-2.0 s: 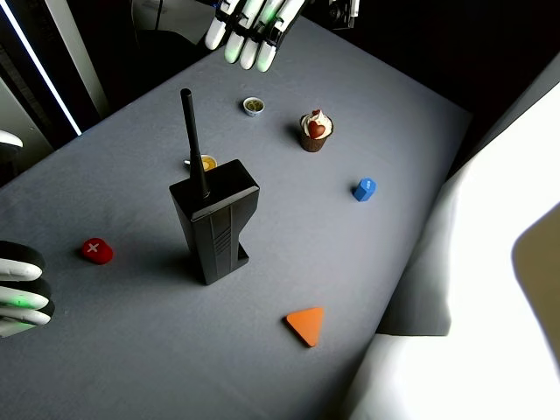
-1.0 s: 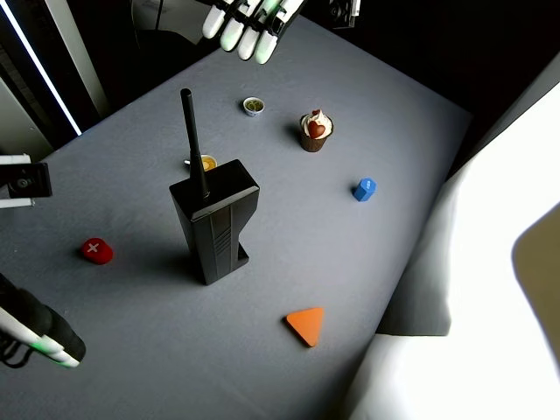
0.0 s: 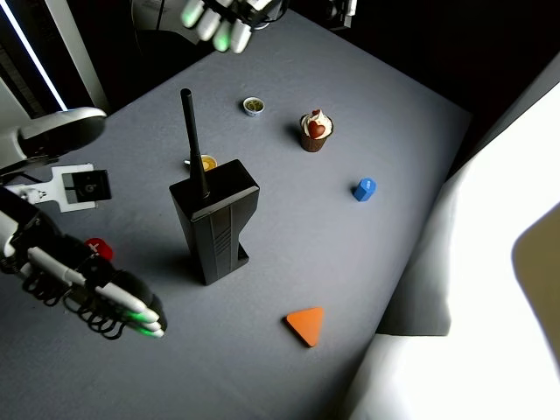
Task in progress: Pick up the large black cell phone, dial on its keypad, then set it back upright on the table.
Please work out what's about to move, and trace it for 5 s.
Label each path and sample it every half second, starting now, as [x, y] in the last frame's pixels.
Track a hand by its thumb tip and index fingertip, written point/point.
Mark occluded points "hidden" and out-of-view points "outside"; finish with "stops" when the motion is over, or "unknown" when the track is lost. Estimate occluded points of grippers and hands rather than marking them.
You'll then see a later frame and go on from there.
large black cell phone: [214, 213] [214, 213] [214, 213] [214, 213] [214, 213] [214, 213] [218, 210] [220, 197] [208, 174] [165, 144] [141, 106]
left robot hand: [104, 118]/[160, 316] [154, 138]/[189, 296] [172, 156]/[203, 301] [188, 151]/[217, 288] [201, 151]/[230, 280] [211, 158]/[241, 281] [223, 161]/[257, 235] [225, 152]/[266, 174] [196, 122]/[253, 132] [103, 86]/[204, 73] [67, 46]/[171, 21]
right robot hand: [219, 0]/[186, 24] [214, 0]/[178, 21] [214, 0]/[178, 24] [234, 0]/[211, 43] [245, 0]/[231, 49] [246, 0]/[230, 38] [245, 0]/[225, 32] [243, 0]/[221, 27] [243, 0]/[219, 24] [249, 0]/[219, 21] [276, 13]/[245, 45]

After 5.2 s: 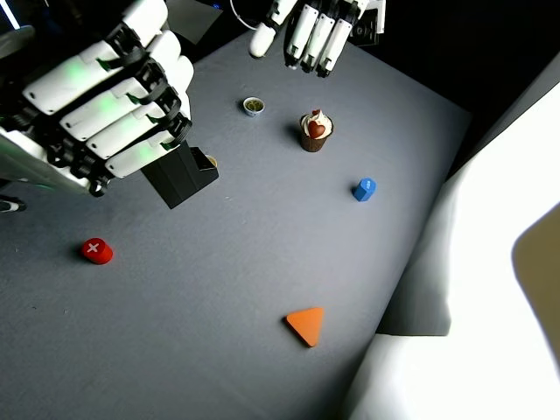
large black cell phone: [132, 91] [114, 104] [107, 109] [108, 102] [109, 102] [109, 100] [110, 99] [110, 96] [105, 93] [112, 115] [124, 150]
left robot hand: [53, 31]/[158, 0] [31, 37]/[140, 10] [25, 43]/[133, 17] [27, 34]/[135, 7] [30, 33]/[137, 6] [32, 33]/[138, 5] [34, 31]/[139, 4] [33, 30]/[139, 2] [21, 26]/[130, 0] [40, 49]/[143, 27] [65, 93]/[160, 86]
right robot hand: [287, 18]/[255, 55] [282, 37]/[244, 73] [259, 56]/[210, 87] [244, 69]/[191, 100] [221, 72]/[160, 103] [224, 71]/[168, 100] [248, 71]/[203, 97] [256, 68]/[214, 94] [206, 63]/[143, 89] [239, 37]/[186, 59] [247, 27]/[211, 59]

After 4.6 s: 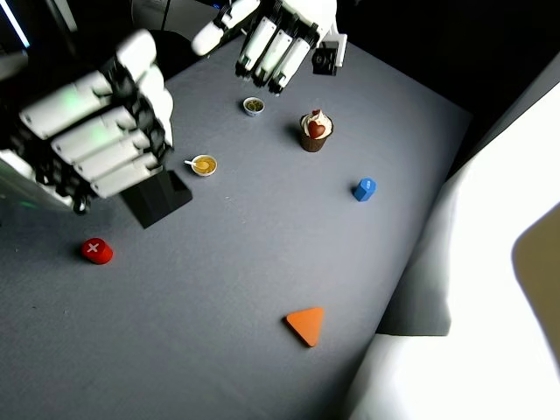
large black cell phone: [114, 121] [127, 157] [136, 179] [134, 192] [135, 200] [139, 207] [143, 214] [144, 215] stops
left robot hand: [46, 55]/[147, 34] [70, 102]/[164, 99] [90, 126]/[176, 135] [123, 141]/[177, 159] [135, 152]/[178, 174] [139, 161]/[182, 183] [143, 170]/[185, 192] stops
right robot hand: [248, 31]/[197, 52] [247, 26]/[214, 61] [213, 7]/[207, 65] [254, 0]/[246, 90] [249, 0]/[255, 102] [224, 0]/[232, 98] [198, 0]/[210, 94] [181, 0]/[194, 96] stops

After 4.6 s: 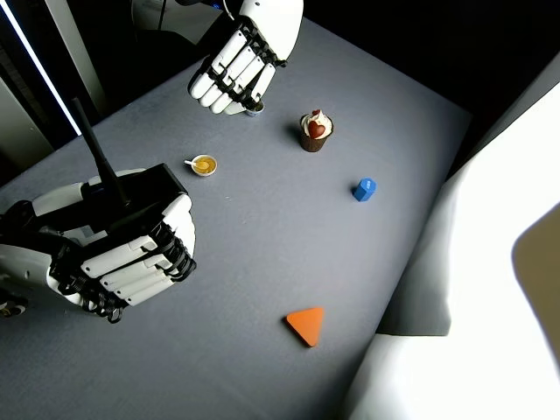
left robot hand: [145, 174]/[185, 196] [148, 171]/[189, 191] [150, 168]/[192, 186] [151, 166]/[194, 183] [152, 167]/[194, 184] [153, 169]/[191, 187] [156, 171]/[200, 201] [148, 164]/[209, 229] [123, 143]/[202, 267] [94, 130]/[200, 265] [91, 129]/[200, 260]
right robot hand: [178, 0]/[193, 94] [179, 0]/[194, 92] [180, 0]/[195, 89] [181, 0]/[195, 87] [181, 0]/[195, 86] [180, 0]/[194, 84] [179, 0]/[192, 81] [181, 0]/[194, 79] [184, 0]/[199, 78] stops

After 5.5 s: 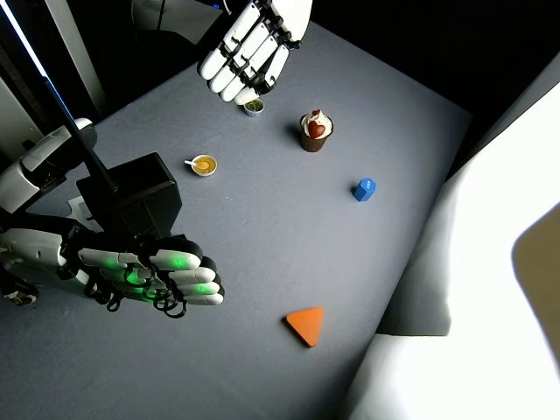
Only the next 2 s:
left robot hand: [92, 125]/[200, 257] [88, 123]/[198, 257] [71, 104]/[187, 248] [54, 79]/[178, 228] [19, 30]/[156, 163]

